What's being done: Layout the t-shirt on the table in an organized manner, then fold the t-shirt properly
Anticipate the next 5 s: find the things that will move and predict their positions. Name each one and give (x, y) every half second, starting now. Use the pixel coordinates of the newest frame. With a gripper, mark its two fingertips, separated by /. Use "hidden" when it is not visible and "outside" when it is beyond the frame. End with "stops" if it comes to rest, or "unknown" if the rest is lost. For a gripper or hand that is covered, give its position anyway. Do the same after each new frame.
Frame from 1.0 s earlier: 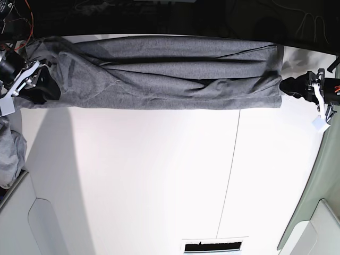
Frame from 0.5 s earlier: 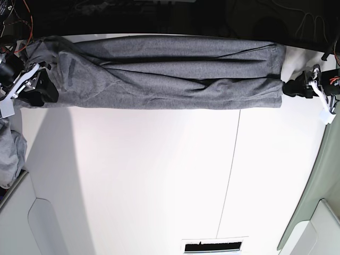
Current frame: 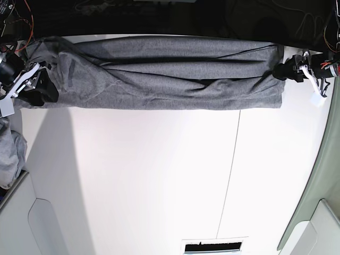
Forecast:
gray t-shirt: (151, 74) (150, 74) (160, 80) (169, 87) (147, 82) (140, 82) (141, 80) (128, 82) (117, 91) (138, 85) (137, 83)
robot's left gripper: (281, 77)/(272, 76) (263, 81)/(255, 81) (278, 99)/(277, 98) (274, 125)/(272, 124) (197, 94)/(196, 92) (172, 93)/(161, 79) (173, 105)/(162, 92) (232, 122)/(219, 113) (188, 76)/(176, 68) (181, 76)/(169, 69) (187, 76)/(175, 69)
robot's right gripper: (56, 103)/(44, 105) (63, 100)/(51, 104) (63, 96)/(51, 99) (60, 97)/(48, 100) (57, 98)/(45, 101) (64, 76)/(49, 74) (80, 76)/(69, 73) (43, 100)/(42, 100) (52, 128)/(51, 128) (158, 97)/(156, 98) (184, 94)/(169, 107)

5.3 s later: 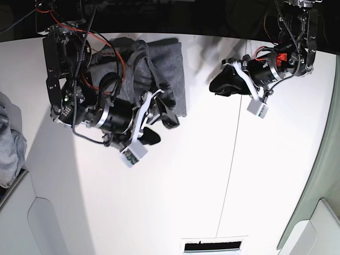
gray t-shirt: (137, 81) (136, 81) (136, 81) (146, 86) (155, 90) (156, 89) (155, 91) (155, 93) (157, 94) (161, 95) (162, 95)
robot's left gripper: (214, 94)/(207, 90) (159, 78)/(157, 76) (137, 66)/(135, 64) (177, 111)/(175, 110) (184, 145)/(182, 143) (188, 116)/(186, 114) (188, 106)/(186, 104) (191, 106)/(189, 105) (182, 77)/(180, 75) (209, 79)/(207, 78) (249, 45)/(247, 43)
robot's right gripper: (175, 129)/(159, 142) (118, 166)/(118, 166) (129, 149)/(129, 149) (115, 119)/(115, 119) (120, 118)/(120, 118) (144, 139)/(144, 139) (146, 131)/(146, 131) (142, 137)/(141, 137) (115, 91)/(114, 91) (132, 81)/(132, 81) (97, 39)/(97, 39)

